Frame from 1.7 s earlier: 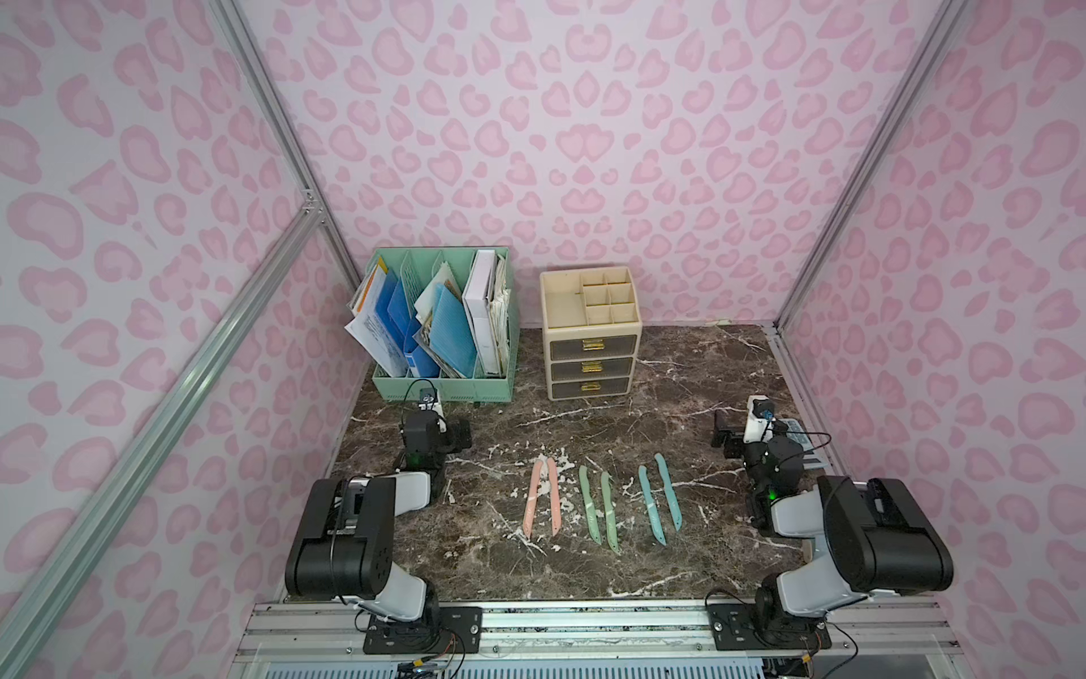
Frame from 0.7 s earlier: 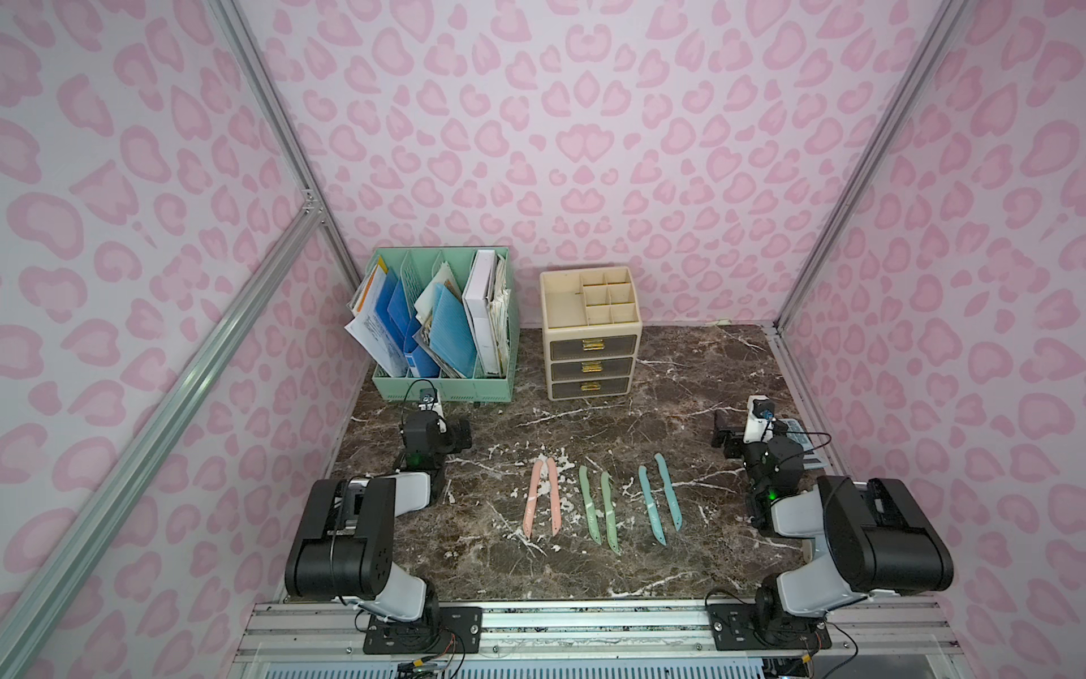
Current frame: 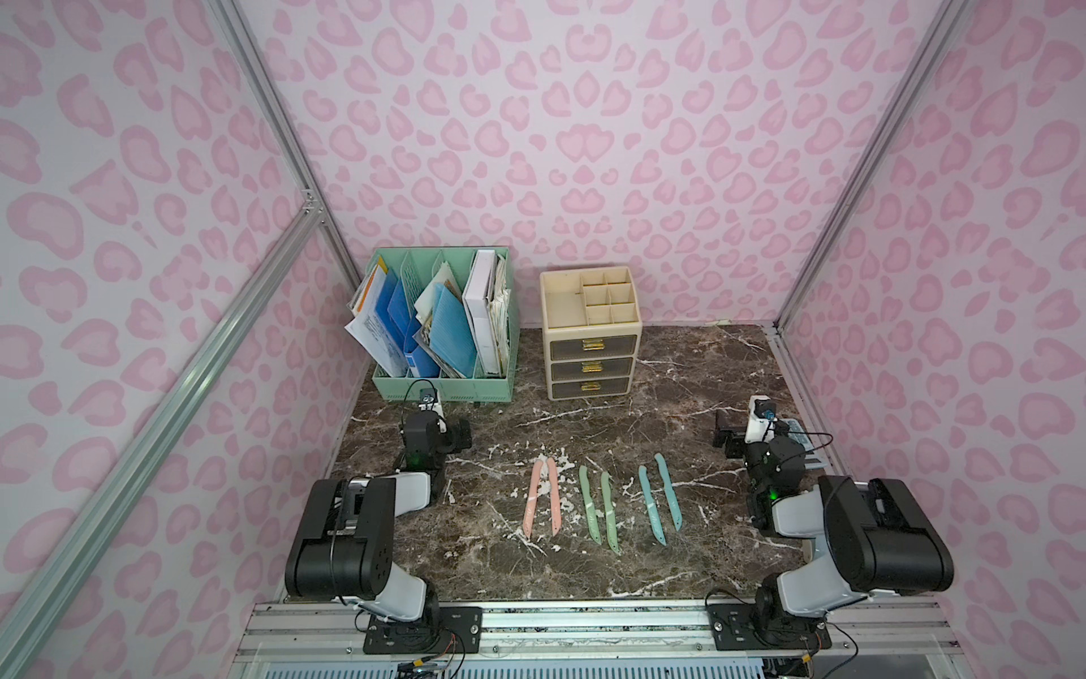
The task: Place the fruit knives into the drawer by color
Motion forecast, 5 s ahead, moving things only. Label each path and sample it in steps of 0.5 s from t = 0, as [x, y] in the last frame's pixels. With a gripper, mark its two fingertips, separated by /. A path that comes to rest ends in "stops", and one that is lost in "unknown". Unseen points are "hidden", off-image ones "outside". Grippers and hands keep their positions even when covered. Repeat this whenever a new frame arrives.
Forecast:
robot's left gripper: [423, 423]/[463, 418] [423, 423]/[463, 418] [418, 390]/[459, 384] [448, 370]/[490, 357] [492, 344]/[529, 323] [520, 330]/[554, 311] [522, 336]/[554, 319] stops
robot's right gripper: [718, 413]/[761, 412] [718, 413]/[761, 412] [716, 380]/[762, 382] [688, 347]/[730, 360] [648, 373]/[666, 400] [631, 366]/[633, 390] [613, 347]/[612, 363] [596, 346]/[597, 357] [593, 340]/[594, 350] stops

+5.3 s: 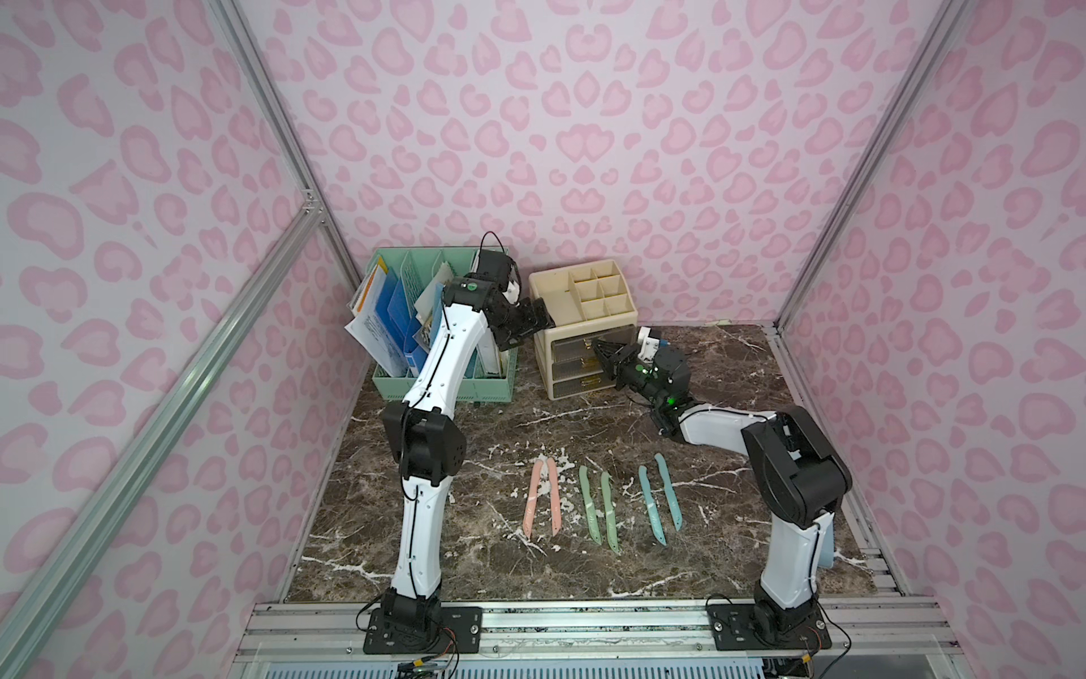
robot's left gripper: [525, 338]/[554, 321] [524, 335]/[553, 318] [525, 336]/[554, 319] [525, 336]/[553, 319] [524, 336]/[553, 319] [514, 331]/[547, 314] [512, 325]/[550, 310] [519, 363]/[561, 353] [530, 405]/[572, 398] [537, 416]/[579, 409] [539, 419]/[580, 412]
robot's right gripper: [595, 341]/[595, 345] [599, 349]/[599, 353] [605, 365]/[605, 368] [606, 370]/[605, 382] [607, 367]/[606, 380] [624, 376]/[630, 394] [640, 410]/[662, 425] [645, 446]/[676, 451] [654, 468]/[679, 469] [654, 476]/[678, 474] [652, 467]/[667, 465]

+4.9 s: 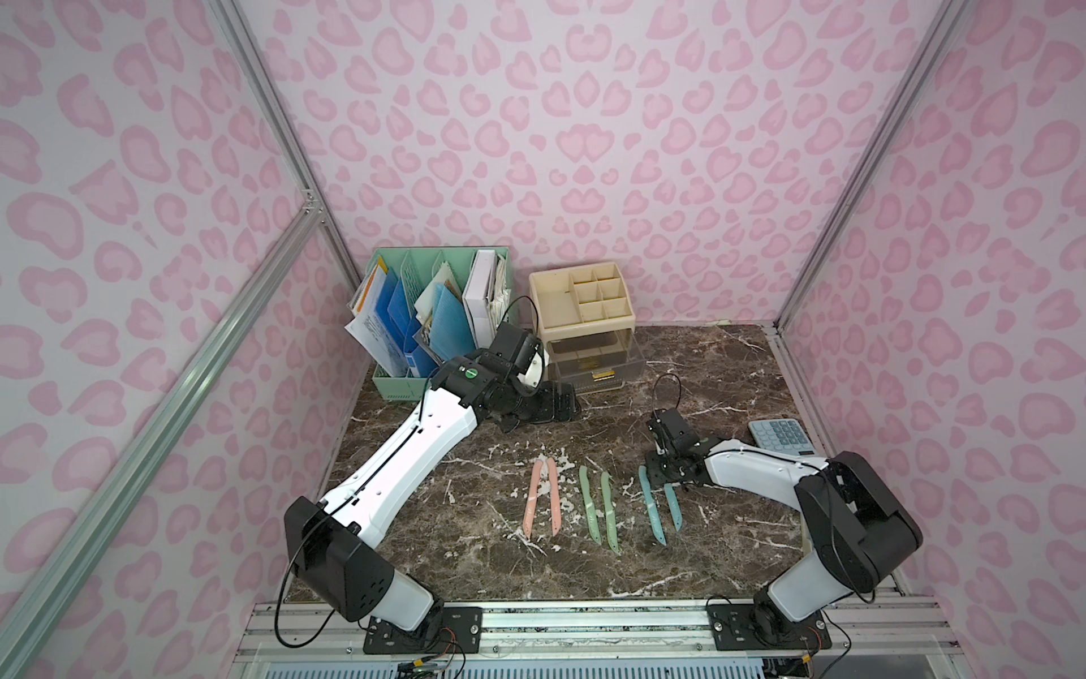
teal fruit knife: [669, 491] [665, 491] [674, 491] [669, 474] [661, 455] [643, 430] [619, 388] [605, 372] [594, 363] [582, 355] [587, 353]
robot's left gripper: [539, 418]/[580, 411] [539, 420]/[581, 413] [542, 415]/[583, 408] [543, 396]/[585, 388] [541, 375]/[582, 367] [541, 356]/[582, 347] [545, 332]/[585, 320] [530, 320]/[568, 306] [528, 317]/[564, 302] stops
robot's right gripper: [653, 469]/[667, 466] [654, 463]/[661, 461] [662, 461]/[670, 460] [664, 440]/[671, 440] [655, 418]/[662, 419] [644, 394]/[650, 398] [630, 364]/[634, 370] [612, 343]/[615, 350] [605, 339]/[608, 346] [603, 334]/[607, 344] [596, 319]/[601, 330]

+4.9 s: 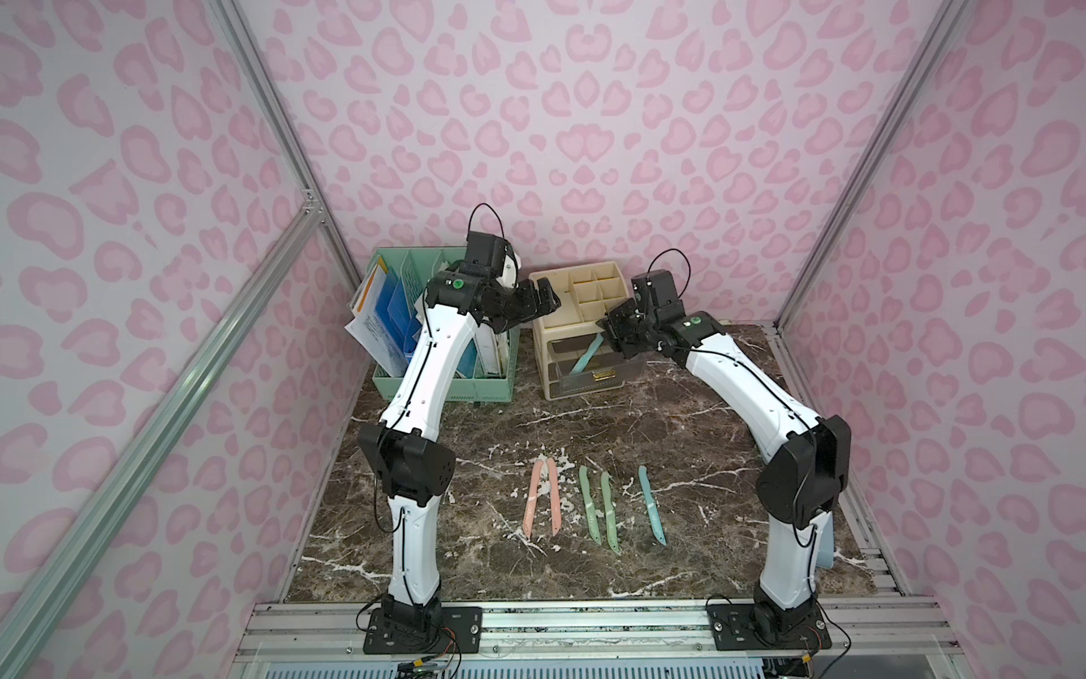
teal fruit knife: [652, 504] [652, 504] [652, 504] [652, 504] [652, 504] [652, 505] [652, 507] [656, 505] [653, 489] [645, 461] [627, 415]
robot's left gripper: [525, 315]/[560, 299] [519, 318]/[556, 302] [533, 358]/[573, 345] [540, 403]/[580, 395] [547, 423]/[586, 416] [548, 424]/[587, 417] [549, 422]/[588, 415] [551, 412]/[591, 405] [551, 394]/[591, 387] [540, 376]/[580, 368] [533, 345]/[573, 335]
robot's right gripper: [597, 322]/[602, 332] [602, 337]/[612, 348] [601, 401]/[627, 408] [618, 469]/[649, 468] [635, 492]/[661, 488] [635, 493]/[654, 489] [637, 485]/[645, 483] [646, 484]/[654, 482] [644, 460]/[652, 460] [639, 425]/[648, 426] [625, 380]/[633, 383]

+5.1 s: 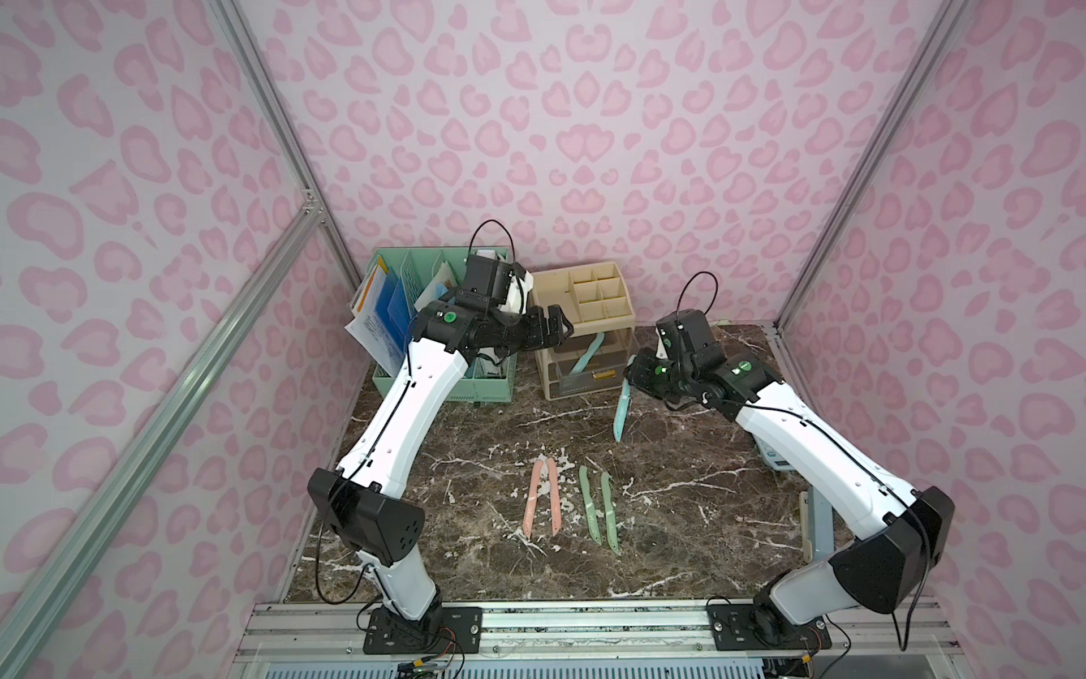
teal fruit knife: [623, 406] [605, 374] [594, 351] [594, 352] [598, 356] [600, 356] [601, 356] [601, 356] [601, 356] [597, 350] [591, 343]
robot's left gripper: [534, 339]/[573, 328] [537, 322]/[576, 310] [534, 312]/[571, 299] [527, 315]/[563, 300] [530, 314]/[565, 298] [523, 313]/[556, 297] stops
robot's right gripper: [625, 372]/[633, 375] [612, 350]/[617, 357] [607, 335]/[610, 343] [611, 339]/[613, 347] [604, 331]/[608, 344] [605, 330]/[609, 343] [622, 374]/[626, 383] [621, 394]/[621, 395] [609, 383]/[610, 384] [598, 371]/[599, 372] [591, 360]/[592, 360]

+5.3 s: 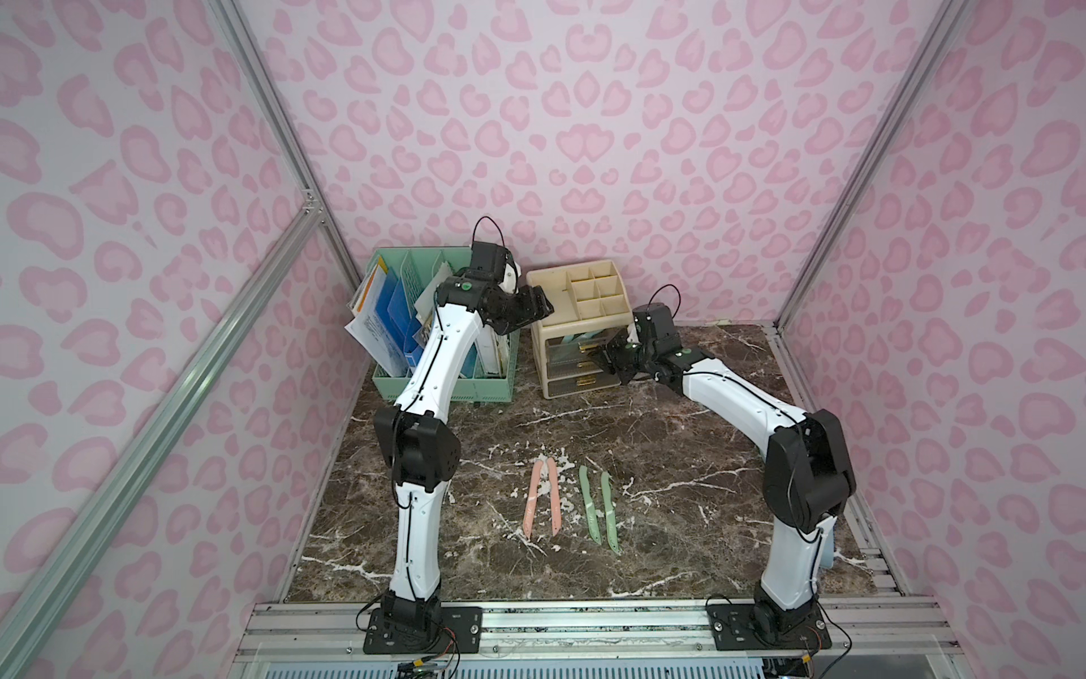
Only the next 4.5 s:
robot's right gripper: [588, 355]/[588, 356] [585, 345]/[585, 346] [583, 336]/[583, 337] [583, 334]/[583, 335] [592, 355]/[602, 371] [596, 356]/[604, 372] [595, 356]/[600, 368] [592, 356]/[595, 366] [590, 351]/[593, 360] [588, 351]/[590, 359]

